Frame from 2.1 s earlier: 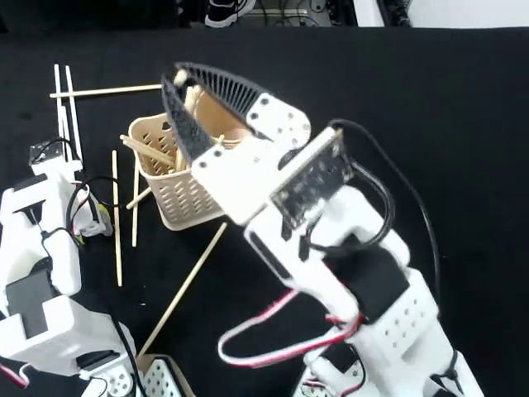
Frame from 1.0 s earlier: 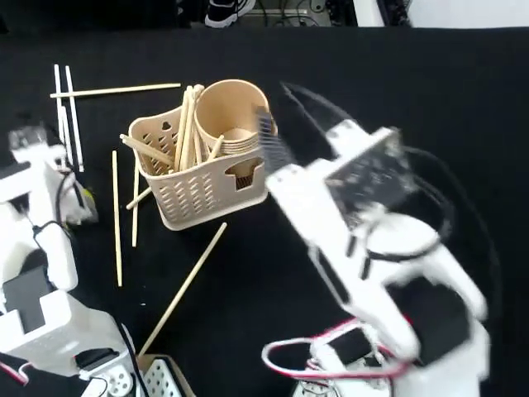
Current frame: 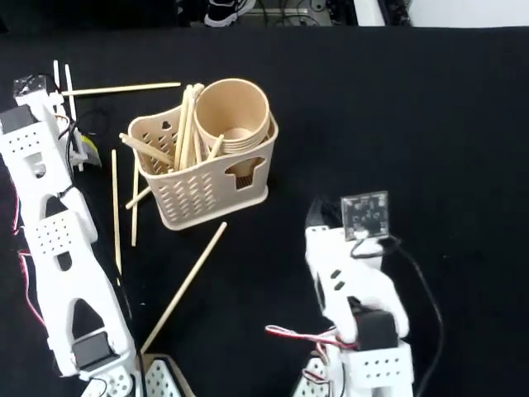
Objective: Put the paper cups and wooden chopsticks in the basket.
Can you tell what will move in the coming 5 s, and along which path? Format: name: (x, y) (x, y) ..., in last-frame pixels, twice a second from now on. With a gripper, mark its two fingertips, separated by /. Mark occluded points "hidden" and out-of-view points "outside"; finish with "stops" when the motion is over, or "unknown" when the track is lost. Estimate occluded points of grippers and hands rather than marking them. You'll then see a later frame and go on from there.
wooden chopstick: (60, 112) (57, 113) (46, 116) (46, 116) (46, 116) hidden hidden hidden hidden hidden (36, 150)
wooden chopstick: hidden hidden (61, 167) (61, 167) (61, 167) hidden hidden (48, 182) (53, 182) hidden (53, 184)
wooden chopstick: (74, 117) (67, 120) (60, 122) (60, 122) (60, 122) hidden hidden (42, 138) hidden hidden (41, 146)
left gripper: (56, 170)/(98, 163) (63, 165)/(78, 162) (25, 156)/(48, 151) (7, 146)/(46, 135) (34, 164)/(70, 153) (39, 171)/(61, 164) (37, 177)/(68, 168) (35, 184)/(74, 171) (43, 184)/(54, 180) (42, 180)/(57, 175) (34, 186)/(69, 174)

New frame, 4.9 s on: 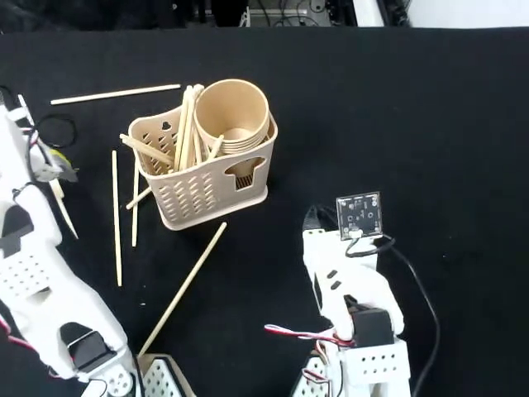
wooden chopstick: (40, 149) (12, 156) (2, 163) hidden hidden hidden hidden hidden hidden (43, 70) (90, 75)
wooden chopstick: (53, 184) (54, 188) (55, 189) (55, 189) hidden hidden (55, 188) (51, 186) (45, 151) (37, 80) (77, 59)
left gripper: (37, 189)/(76, 176) (11, 171)/(26, 164) (1, 168)/(8, 163) (3, 169)/(3, 165) (41, 181)/(53, 176) (44, 187)/(61, 180) (44, 188)/(61, 181) (43, 183)/(54, 178) (39, 149)/(48, 144) (32, 82)/(46, 73) (82, 73)/(98, 67)

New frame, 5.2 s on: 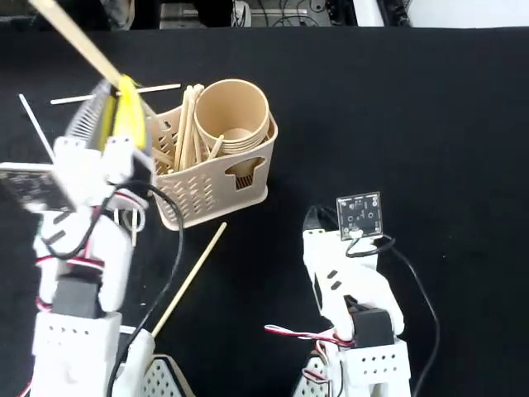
wooden chopstick: (114, 78) (155, 112) (175, 147) (178, 142) stops
wooden chopstick: (98, 60) (137, 76) (160, 116) (159, 151) stops
wooden chopstick: (45, 143) (45, 143) (45, 143) (45, 143) (45, 143) hidden hidden hidden (75, 201) (75, 201) (64, 204)
left gripper: (107, 79)/(125, 76) (147, 112)/(163, 109) (155, 129)/(188, 129) (25, 124)/(60, 106) (12, 139)/(50, 124) (36, 165)/(70, 152) (42, 182)/(66, 174) (42, 209)/(56, 207) (60, 213)/(93, 206) (53, 197)/(88, 184) (54, 195)/(63, 190)

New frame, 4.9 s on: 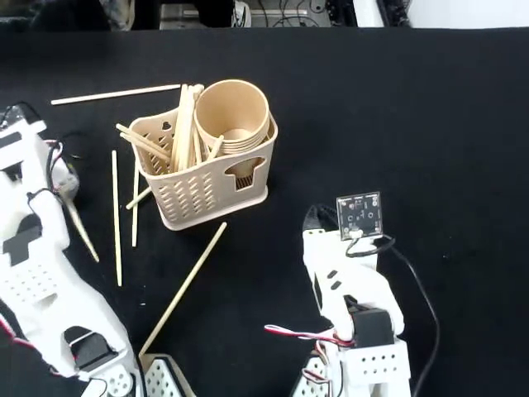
beige plastic basket: (204, 165) (204, 165) (204, 165) (204, 165) (204, 165) (204, 165) (204, 165) (208, 165) (214, 163) (218, 162) (219, 162)
stack of paper cups: (233, 124) (233, 124) (233, 124) (233, 124) (233, 124) (233, 124) (233, 124) (237, 123) (242, 121) (247, 120) (248, 120)
bundle of wooden chopsticks: (184, 147) (184, 147) (184, 147) (184, 147) (184, 147) (184, 147) (184, 147) (187, 146) (192, 144) (196, 142) (197, 142)
wooden chopstick: (184, 142) (184, 142) (184, 142) (184, 142) (184, 142) (184, 142) (184, 142) (187, 141) (192, 139) (197, 138) (198, 138)
wooden chopstick: (178, 142) (178, 142) (178, 142) (178, 142) (178, 142) (178, 142) (178, 142) (181, 141) (186, 139) (190, 137) (191, 137)
wooden chopstick: (159, 151) (159, 151) (159, 151) (159, 151) (159, 151) (159, 151) (159, 151) (162, 151) (168, 149) (173, 148) (174, 148)
wooden chopstick: (69, 203) (45, 204) (65, 142) (106, 114) (136, 120) (148, 134) (160, 148) (169, 153) (175, 151) (180, 149) (181, 149)
wooden chopstick: (117, 218) (117, 218) hidden hidden hidden hidden (117, 218) (122, 208) (132, 192) (140, 179) (135, 179)
left gripper: (60, 195)/(69, 191) (33, 192)/(42, 187) (64, 142)/(78, 137) (106, 117)/(120, 114) (121, 130)/(137, 127) (113, 156)/(135, 151) (104, 182)/(133, 176) (108, 185)/(135, 180) (119, 173)/(141, 170) (129, 164)/(145, 161) (128, 162)/(141, 160)

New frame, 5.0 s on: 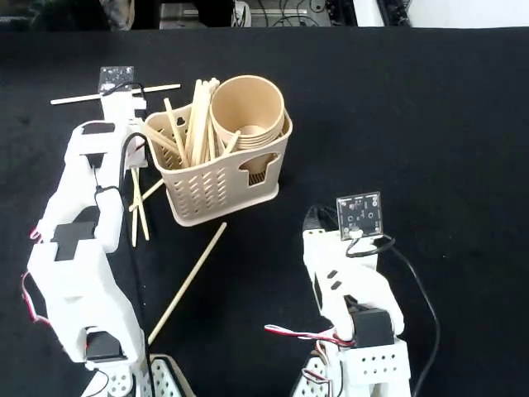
wooden chopstick: (135, 179) (137, 179) (138, 179) (125, 180) (79, 178) (50, 151) (98, 84) (145, 60) (153, 65) (181, 113) (188, 137)
wooden chopstick: (136, 185) (136, 185) (138, 184) (127, 183) (82, 181) (52, 154) (99, 89) (148, 65) (155, 68) (180, 113) (189, 134)
left gripper: (128, 162)/(141, 160) (130, 165)/(142, 164) (133, 161)/(143, 160) (120, 162)/(129, 161) (67, 162)/(76, 158) (34, 138)/(45, 132) (80, 72)/(95, 66) (134, 45)/(148, 42) (137, 36)/(154, 33) (155, 67)/(178, 64) (120, 106)/(150, 100)

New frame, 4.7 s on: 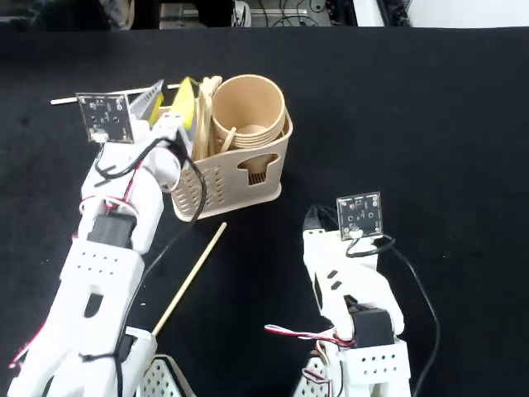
wooden chopstick: hidden (177, 170) (177, 170) (177, 170) (172, 165) (143, 156) (109, 200) (116, 200) (122, 199) hidden (109, 147)
left gripper: (163, 79)/(188, 77) (91, 124)/(125, 115) (107, 148)/(135, 144) (122, 171)/(145, 172) (135, 191)/(152, 195) (125, 201)/(134, 206) (90, 232)/(102, 238) (104, 203)/(123, 209) (117, 174)/(145, 180) (121, 175)/(131, 179) (101, 165)/(112, 168)

